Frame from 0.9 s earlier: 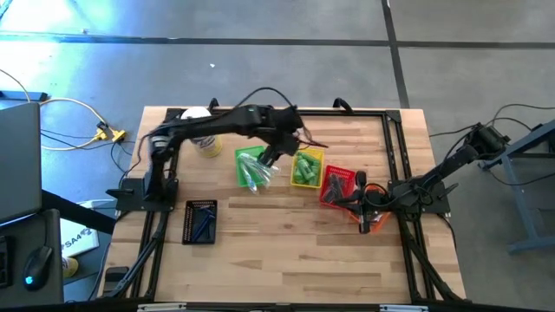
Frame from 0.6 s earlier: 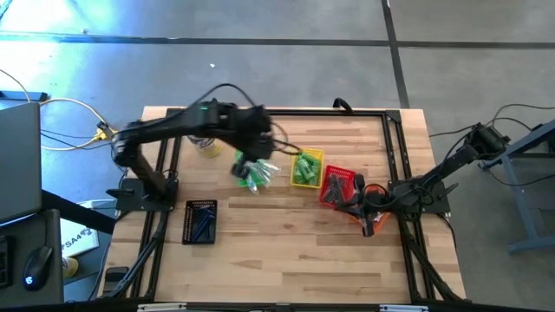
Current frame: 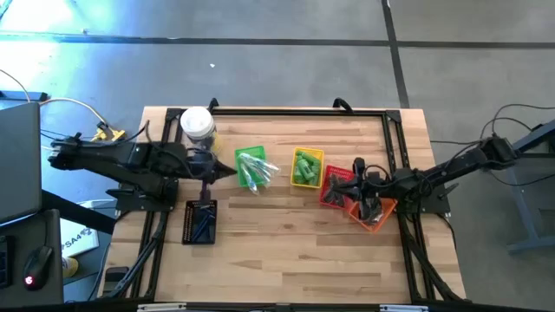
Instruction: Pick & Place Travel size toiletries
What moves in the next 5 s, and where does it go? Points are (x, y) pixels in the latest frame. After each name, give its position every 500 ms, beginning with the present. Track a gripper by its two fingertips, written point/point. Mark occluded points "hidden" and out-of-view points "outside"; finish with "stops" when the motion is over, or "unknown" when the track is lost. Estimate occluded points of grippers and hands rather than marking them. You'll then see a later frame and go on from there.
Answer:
robot's left gripper: (238, 172)/(238, 172) (224, 162)/(224, 162) (221, 168)/(221, 168) (218, 170)/(218, 170) (219, 174)/(219, 174) stops
robot's right gripper: (333, 188)/(333, 188) (343, 174)/(343, 173) (344, 174)/(344, 174) (354, 172)/(354, 172) (349, 173)/(349, 173) (350, 167)/(350, 167) stops

